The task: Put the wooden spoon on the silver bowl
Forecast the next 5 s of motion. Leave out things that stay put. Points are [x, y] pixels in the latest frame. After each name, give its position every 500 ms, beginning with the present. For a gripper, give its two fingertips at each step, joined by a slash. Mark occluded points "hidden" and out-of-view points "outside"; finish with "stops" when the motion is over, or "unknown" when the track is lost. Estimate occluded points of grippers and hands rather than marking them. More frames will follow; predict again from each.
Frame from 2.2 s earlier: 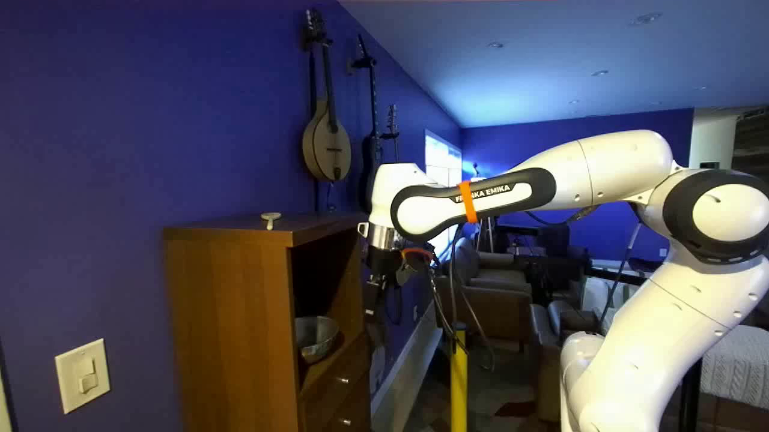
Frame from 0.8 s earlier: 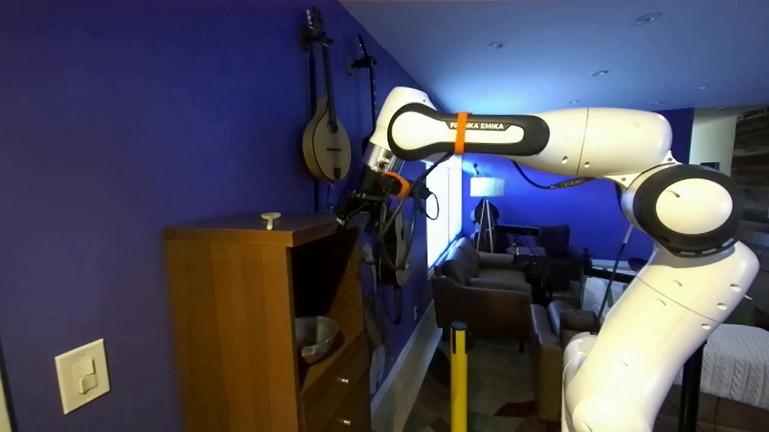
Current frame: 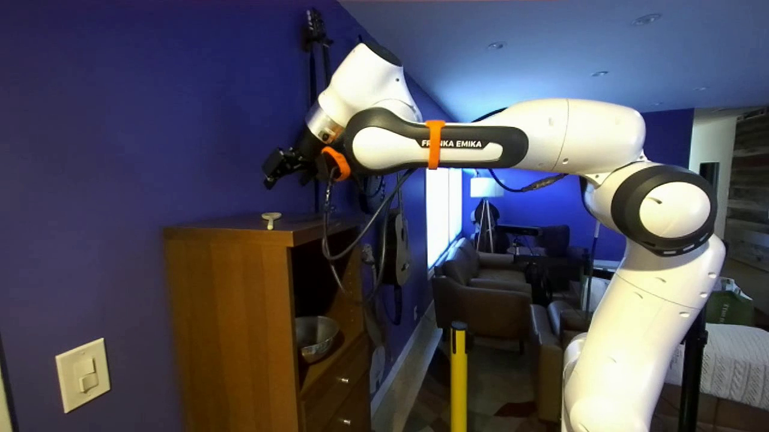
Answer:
gripper: [302, 181]/[270, 183] [303, 183]/[272, 192] [313, 199]/[280, 208] [308, 213]/[268, 218] [308, 215]/[266, 214] [282, 202]/[240, 198] [283, 202]/[244, 207] [305, 206]/[268, 220] [315, 214]/[276, 225] [310, 216]/[270, 223] [296, 211]/[255, 212]

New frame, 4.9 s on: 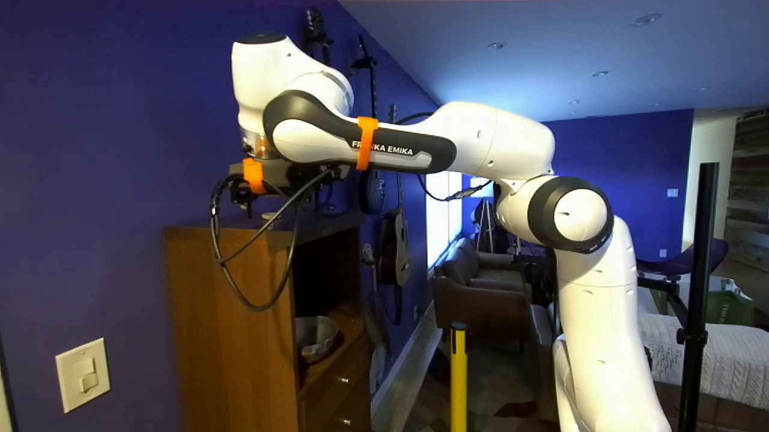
wooden spoon: [270, 220] [270, 220] [270, 220] [285, 211] [305, 200] [368, 196] [418, 202] [432, 243] [401, 301] [379, 307] [365, 301]
gripper: [296, 211]/[255, 212] [291, 218]/[257, 221] [279, 222]/[266, 223] [280, 221]/[274, 222] [304, 203]/[299, 203] [363, 190]/[359, 189] [413, 194]/[409, 195] [437, 230]/[432, 231] [419, 286]/[415, 288] [408, 293]/[404, 295] [384, 265]/[379, 266]

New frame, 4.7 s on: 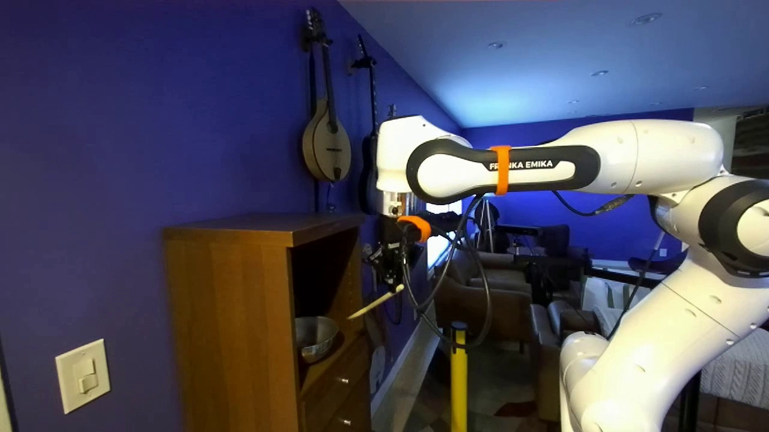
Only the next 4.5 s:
wooden spoon: [374, 304] [360, 300] [347, 297] [328, 292] [319, 310] [316, 327] [315, 331] [314, 334] [315, 341] [316, 343]
gripper: [397, 287]/[393, 288] [378, 265]/[373, 266] [370, 290]/[365, 291] [357, 289]/[353, 290] [344, 311]/[341, 311] [340, 327]/[337, 328] [340, 334]/[336, 336] [335, 337]/[332, 338] [339, 336]/[325, 341] [348, 321]/[321, 325]

